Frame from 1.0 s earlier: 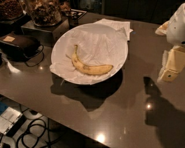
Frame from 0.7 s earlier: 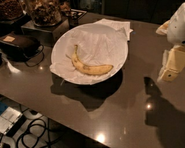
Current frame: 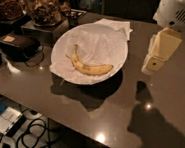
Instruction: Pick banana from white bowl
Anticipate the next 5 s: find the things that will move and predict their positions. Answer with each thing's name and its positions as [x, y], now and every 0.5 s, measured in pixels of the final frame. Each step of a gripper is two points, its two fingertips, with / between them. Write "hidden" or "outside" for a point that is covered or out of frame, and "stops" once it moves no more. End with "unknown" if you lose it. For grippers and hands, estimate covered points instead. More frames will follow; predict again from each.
robot gripper: [146, 73]/[153, 40] [143, 73]/[151, 40] [127, 74]/[135, 40] [112, 74]/[121, 39] [106, 69]/[117, 36] [92, 66]/[103, 36] [86, 66]/[97, 38] [85, 66]/[95, 42] [85, 67]/[95, 46] [85, 69]/[94, 49] [85, 71]/[94, 53]

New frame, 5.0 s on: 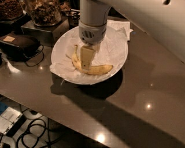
yellow banana: [88, 66] [88, 66] [88, 66] [88, 66] [88, 66] [88, 66] [88, 67] [88, 67] [88, 67] [86, 65] [84, 64]
robot gripper: [85, 71]/[94, 53] [85, 72]/[93, 55] [85, 73]/[93, 57] [84, 74]/[92, 58] [85, 76]/[92, 60] [85, 77]/[92, 62] [87, 74]/[91, 65] [87, 75]/[90, 66] [87, 75]/[90, 66] [85, 74]/[88, 64] [84, 72]/[86, 62]

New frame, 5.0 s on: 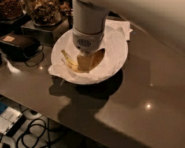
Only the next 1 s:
yellow banana: [84, 64] [80, 62] [74, 57]
robot gripper: [84, 72]/[86, 62] [81, 71]/[84, 60] [76, 68]/[79, 56]

